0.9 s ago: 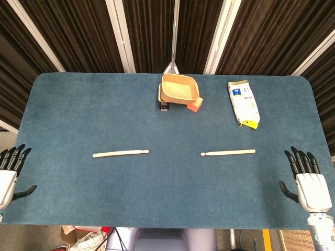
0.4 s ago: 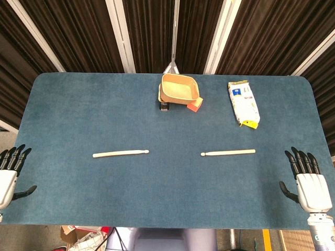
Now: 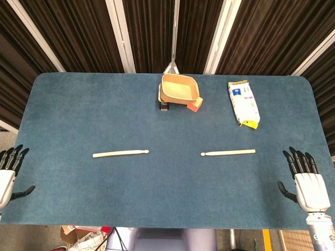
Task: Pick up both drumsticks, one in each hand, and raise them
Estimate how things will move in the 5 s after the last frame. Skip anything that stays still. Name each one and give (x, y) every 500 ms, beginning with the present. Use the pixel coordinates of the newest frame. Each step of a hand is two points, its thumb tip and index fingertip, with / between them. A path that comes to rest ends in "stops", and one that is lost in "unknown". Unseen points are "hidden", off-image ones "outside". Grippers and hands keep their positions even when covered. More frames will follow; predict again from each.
wooden drumstick: (228, 153) (228, 153) (228, 153) (228, 153) (228, 153) (228, 153) (225, 149) (222, 143) (224, 141) (227, 139) (228, 138)
left robot hand: (35, 186)/(29, 149) (32, 187)/(26, 149) (34, 186)/(28, 149) (34, 186)/(27, 148) (34, 185)/(28, 147) (35, 184)/(28, 147) (35, 184)/(29, 147) (39, 182)/(34, 144) (54, 159)/(52, 140) (82, 153)/(83, 140) (102, 157)/(103, 145)
right robot hand: (279, 182)/(284, 151) (275, 174)/(277, 148) (262, 155)/(262, 142) (252, 155)/(251, 144) (249, 156)/(247, 147) (246, 156)/(245, 148) (244, 156)/(243, 149) (240, 153)/(241, 147) (242, 152)/(243, 146) (244, 150)/(246, 145) (245, 150)/(247, 143)

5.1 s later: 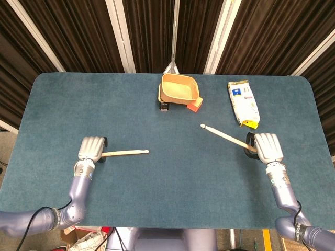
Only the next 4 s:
wooden drumstick: (121, 153) (122, 152) (126, 145) (132, 133) (154, 124) (172, 116) (182, 111) (182, 112) (181, 114)
wooden drumstick: (229, 138) (230, 137) (231, 135) (230, 127) (230, 114) (230, 108) (226, 112) (221, 119) (215, 127)
left robot hand: (105, 158)/(106, 146) (106, 158)/(107, 149) (108, 148)/(109, 141) (114, 135)/(115, 129) (135, 126)/(136, 120) (153, 118)/(153, 112) (163, 114)/(161, 107) stops
right robot hand: (245, 150)/(247, 143) (247, 148)/(249, 143) (246, 147)/(250, 141) (245, 141)/(249, 135) (244, 132)/(248, 125) (243, 128)/(247, 121) (240, 132)/(244, 125) (235, 139)/(239, 132) (231, 145)/(234, 138)

